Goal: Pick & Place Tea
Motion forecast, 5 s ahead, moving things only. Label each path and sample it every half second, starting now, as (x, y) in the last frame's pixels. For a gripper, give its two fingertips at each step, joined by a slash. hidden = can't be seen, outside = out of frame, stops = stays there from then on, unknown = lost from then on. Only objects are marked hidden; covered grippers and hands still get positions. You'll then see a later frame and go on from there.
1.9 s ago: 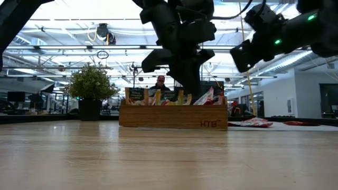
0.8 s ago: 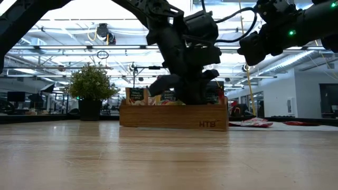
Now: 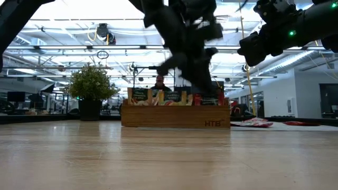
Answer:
wooden tea box: (176, 115) (176, 115) (176, 115) (176, 115) (174, 115) (170, 115) (167, 115) stops
red tea packet: (208, 108) (208, 108) (208, 108) (208, 108) (206, 108) (203, 108) (201, 108) stops
red tea packet: (257, 124) (257, 124) (257, 124) (257, 124) (255, 124) (252, 124) (244, 116) (209, 68) (198, 57) (198, 53) (188, 54)
red tea packet: (228, 124) (228, 124) (228, 124) (228, 124) (225, 124) (221, 125) (218, 124) stops
red tea packet: (301, 123) (301, 123) (301, 123) (301, 123) (299, 123) (295, 123) stops
white paper sheet: (247, 127) (247, 127) (247, 127) (247, 127) (245, 127) (242, 127) (239, 127) stops
robot's left gripper: (211, 94)/(211, 94) (191, 45)/(190, 44) (166, 18)/(166, 18) (161, 30)/(161, 29) (160, 36)/(160, 35) (160, 36)/(160, 35) (160, 37)/(160, 37) (170, 36)/(170, 33) (194, 57)/(197, 47) (193, 59)/(194, 54) (190, 57)/(191, 57)
robot's right gripper: (238, 52)/(239, 52) (241, 43)/(244, 41) (212, 76)/(213, 76) (266, 113)/(270, 113) (263, 126)/(271, 126) (269, 133)/(274, 133) (259, 126)/(259, 126) (213, 62)/(213, 62) (204, 61)/(204, 61) (205, 55)/(205, 55) (203, 60)/(204, 60)

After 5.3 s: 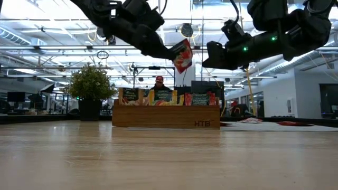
wooden tea box: (166, 115) (166, 115) (166, 115) (166, 115) (166, 115) (166, 115) (166, 115) (168, 115) (169, 115) (164, 115) (158, 115)
red tea packet: (181, 56) (190, 74) (196, 88) (199, 96) (201, 102) (200, 105) (199, 106) (199, 106) (199, 106) (195, 106) (189, 106)
red tea packet: (251, 120) (251, 120) (251, 120) (251, 120) (251, 120) (251, 120) (250, 120) (248, 119) (246, 119) (244, 119) (243, 120)
red tea packet: (218, 124) (218, 124) (218, 124) (218, 124) (218, 124) (218, 124) (217, 124) (217, 124) (216, 123) (213, 123) (207, 123)
red tea packet: (294, 123) (294, 123) (294, 123) (294, 123) (294, 123) (294, 123) (293, 123) (289, 123) (287, 123) (286, 123) (284, 123)
white paper sheet: (239, 127) (239, 127) (239, 127) (239, 127) (239, 127) (239, 127) (239, 126) (238, 126) (237, 125) (235, 125) (231, 125)
robot's left gripper: (177, 57)/(177, 57) (181, 58)/(180, 58) (191, 94)/(191, 94) (192, 103)/(191, 103) (194, 101)/(193, 101) (192, 73)/(191, 75) (180, 57)/(178, 54) (177, 65)/(175, 62) (176, 67)/(174, 63) stops
robot's right gripper: (202, 66)/(205, 66) (204, 63)/(207, 63) (205, 62)/(207, 63) (205, 63)/(208, 63) (205, 64)/(208, 64) (208, 76)/(211, 76) (222, 110)/(223, 109) (224, 125)/(222, 121) (224, 124)/(224, 122) (211, 110)/(211, 110) (216, 121)/(215, 118)

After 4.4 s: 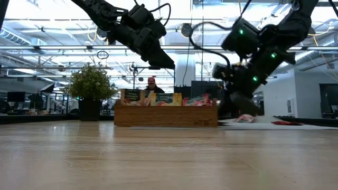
wooden tea box: (166, 115) (159, 115) (154, 115) (154, 115) (152, 115) (149, 115) stops
red tea packet: (196, 106) (191, 106) (186, 106) (186, 106) (184, 106) (181, 106) stops
red tea packet: (214, 123) (208, 123) (203, 123) (202, 123) (200, 123) (197, 123) stops
red tea packet: (287, 123) (284, 123) (282, 123) (281, 123) (280, 123) stops
white paper sheet: (236, 125) (232, 125) (228, 126) (228, 125) (226, 125) (224, 125) stops
robot's right gripper: (216, 117)/(216, 117) (213, 117)/(212, 115) (217, 131)/(216, 127) (216, 129)/(216, 129) (206, 104)/(206, 104) (206, 125)/(206, 123) (207, 130)/(207, 129) (206, 120)/(206, 120) (223, 93)/(223, 92) (238, 110)/(247, 109) (242, 119)/(251, 119)

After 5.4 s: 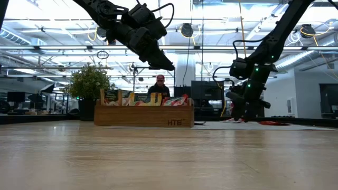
red tea packet: (234, 121) (231, 119) (217, 96) (198, 66) (195, 60) (193, 56) (191, 55) (176, 63) (157, 79) (165, 89) (169, 93)
robot's left gripper: (174, 69)/(172, 65) (174, 69)/(172, 65) (174, 69)/(172, 65) (173, 73)/(174, 70) (183, 59)/(186, 54) (183, 58)/(186, 54) (185, 54)/(186, 52) (169, 56)/(169, 56) (154, 77)/(153, 77) (165, 84)/(165, 84) (166, 85)/(166, 85)
robot's right gripper: (236, 121)/(245, 122) (239, 122)/(242, 122) (233, 115)/(233, 115) (205, 76)/(205, 76) (201, 75)/(201, 75) (197, 69)/(197, 69) (196, 67)/(196, 67) (197, 72)/(197, 72) (197, 71)/(197, 71) (197, 72)/(197, 72) (198, 74)/(198, 74)

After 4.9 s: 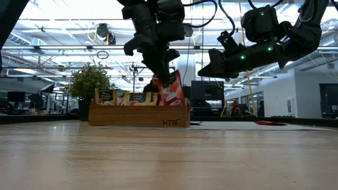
red tea packet: (168, 88) (170, 102) (170, 104) (170, 102) (170, 103) (170, 103) (170, 103) (170, 104) stops
robot's left gripper: (168, 83)/(168, 83) (164, 105)/(164, 105) (167, 102)/(167, 102) (170, 90)/(166, 90) (163, 105)/(162, 105) (163, 108)/(163, 108) (169, 99)/(169, 99) (177, 97)/(177, 97) (176, 109)/(176, 109) (174, 107)/(174, 107) (171, 98)/(171, 98)

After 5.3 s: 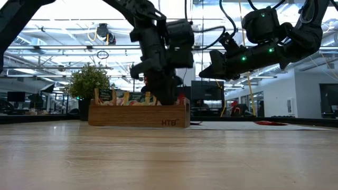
robot's left gripper: (171, 111)/(171, 111) (172, 123)/(172, 123) (172, 121)/(172, 121) (170, 118)/(170, 118) (175, 101)/(175, 101) (173, 78)/(173, 78) (165, 63)/(165, 63) (159, 72)/(160, 71) (158, 74)/(159, 73) stops
robot's right gripper: (199, 76)/(199, 76) (199, 76)/(199, 76) (197, 75)/(197, 75) (196, 74)/(196, 74) (190, 62)/(190, 62) (192, 70)/(192, 70) (196, 97)/(199, 95) (185, 121)/(188, 119) (197, 133)/(199, 131) (203, 126)/(203, 126) (190, 117)/(191, 115)

